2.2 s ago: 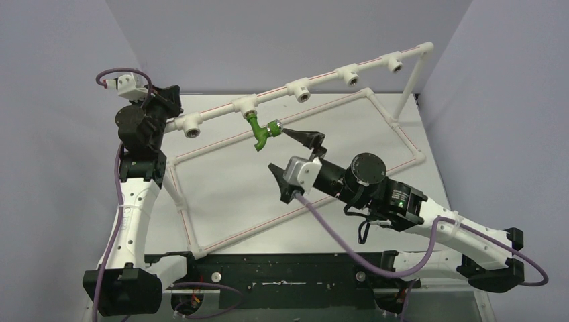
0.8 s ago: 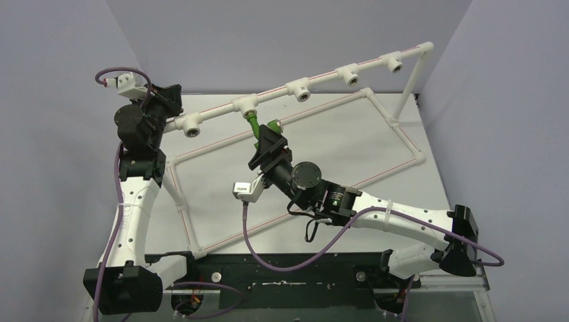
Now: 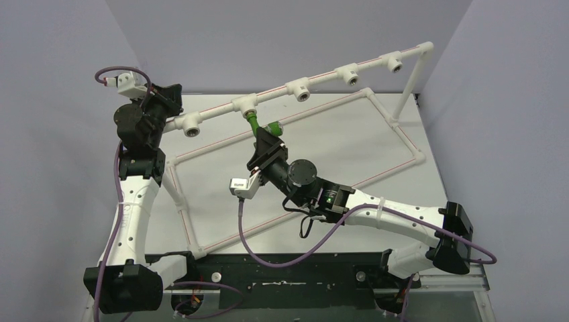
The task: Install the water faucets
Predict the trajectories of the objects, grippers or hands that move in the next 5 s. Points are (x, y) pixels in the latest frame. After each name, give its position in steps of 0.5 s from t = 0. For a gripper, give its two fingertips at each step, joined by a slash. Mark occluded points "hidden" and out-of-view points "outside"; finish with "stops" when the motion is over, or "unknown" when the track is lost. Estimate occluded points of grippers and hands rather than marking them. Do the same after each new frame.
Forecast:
green faucet: (263, 131) (262, 131) (260, 132) (258, 132) (256, 133) stops
robot's right gripper: (260, 133)/(259, 129) (258, 132)/(260, 127) (257, 131)/(263, 127) (258, 131)/(265, 128) (257, 131)/(264, 131) (257, 131)/(262, 134) (256, 131)/(259, 135) (257, 131)/(259, 135) (259, 124)/(262, 136) (264, 123)/(267, 139) (271, 124)/(285, 136)

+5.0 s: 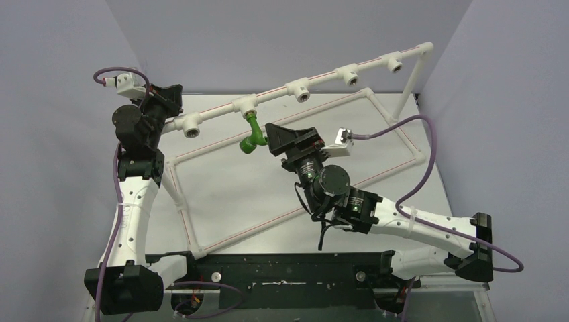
robot's right gripper: (271, 124)/(284, 136) (268, 125)/(295, 112) (267, 151)/(277, 122) (265, 153)/(253, 137) (261, 145)/(248, 135) (259, 140)/(252, 135) (256, 138)/(251, 134) (250, 137)/(250, 131) (250, 134)/(256, 128) (261, 128)/(268, 126) (264, 129)/(269, 130)

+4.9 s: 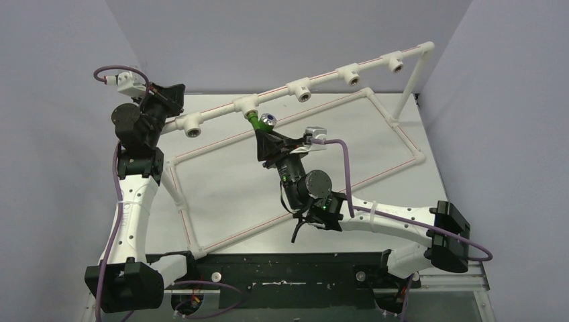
robot's right gripper: (264, 128)/(269, 128) (266, 129)/(269, 131) (267, 128)/(270, 132) (271, 125)/(280, 135) (276, 130)/(294, 134) (268, 140)/(290, 120) (274, 152)/(281, 127) (268, 144)/(262, 128) (263, 138)/(254, 128) (260, 130)/(259, 127) (258, 132)/(258, 128)

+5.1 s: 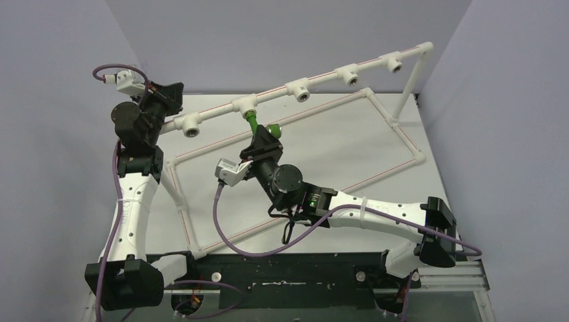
robot's right gripper: (257, 132)/(258, 128) (256, 129)/(261, 125) (256, 129)/(262, 127) (257, 128)/(262, 129) (257, 127)/(261, 131) (258, 127)/(260, 132) (268, 114)/(272, 128) (273, 115)/(284, 126) (263, 122)/(286, 110) (268, 144)/(280, 117) (269, 150)/(266, 128)

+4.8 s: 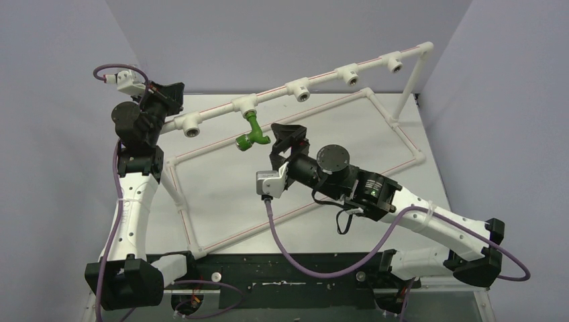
green faucet: (252, 133) (252, 133) (252, 133) (251, 133) (250, 130) (253, 127) (259, 126) stops
robot's right gripper: (271, 151)/(272, 126) (264, 145)/(256, 129) (255, 134)/(250, 125) (255, 133)/(254, 129) (252, 131)/(255, 126) (254, 126)/(260, 124) (257, 125)/(263, 125) (260, 126)/(263, 128) (260, 125)/(261, 129) (263, 125)/(266, 134) (274, 125)/(281, 139)

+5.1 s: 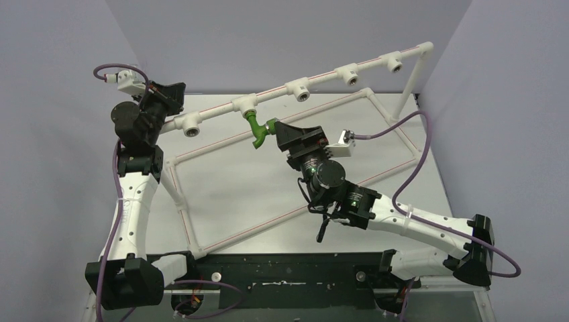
robot's right gripper: (279, 123)/(289, 136) (284, 120)/(307, 117) (270, 133)/(292, 107) (265, 154)/(265, 130) (264, 143)/(259, 127) (260, 132)/(259, 126) (259, 130)/(259, 125) (256, 131)/(260, 126) (256, 131)/(263, 127) (257, 131)/(265, 130) (258, 132)/(266, 133)

